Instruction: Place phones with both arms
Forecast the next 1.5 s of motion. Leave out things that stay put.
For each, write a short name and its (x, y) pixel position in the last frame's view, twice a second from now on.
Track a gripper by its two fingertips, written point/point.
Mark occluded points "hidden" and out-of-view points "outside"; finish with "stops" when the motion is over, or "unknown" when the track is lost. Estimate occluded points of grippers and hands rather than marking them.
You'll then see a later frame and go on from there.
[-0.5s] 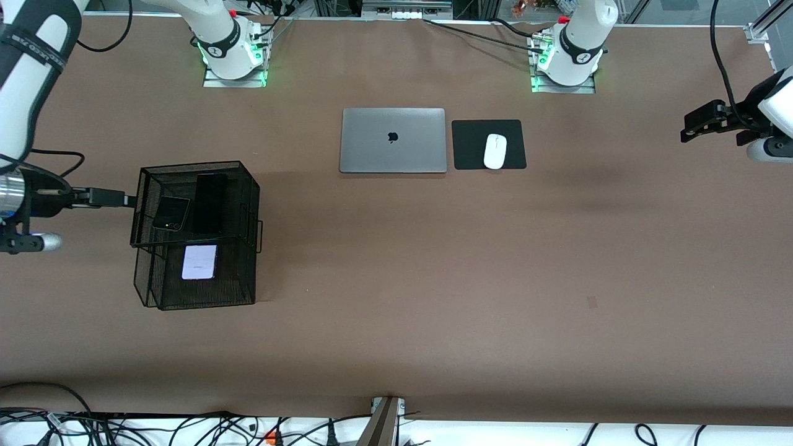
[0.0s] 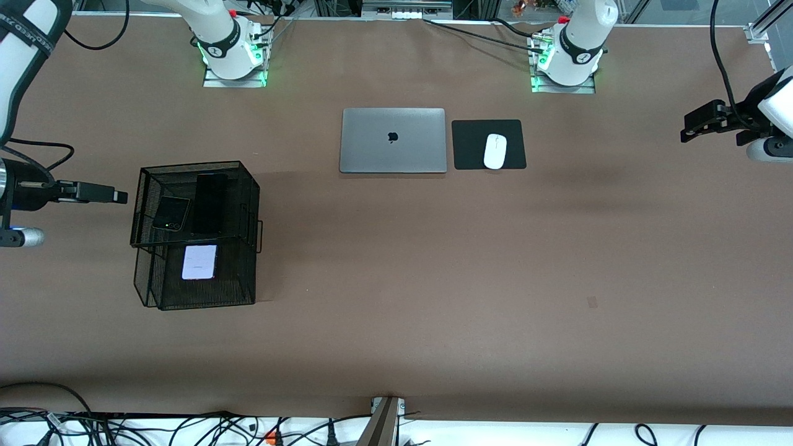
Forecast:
robot's right gripper: (91, 197)/(126, 198) (101, 187)/(139, 194) (64, 174)/(108, 181) (73, 170)/(116, 176)

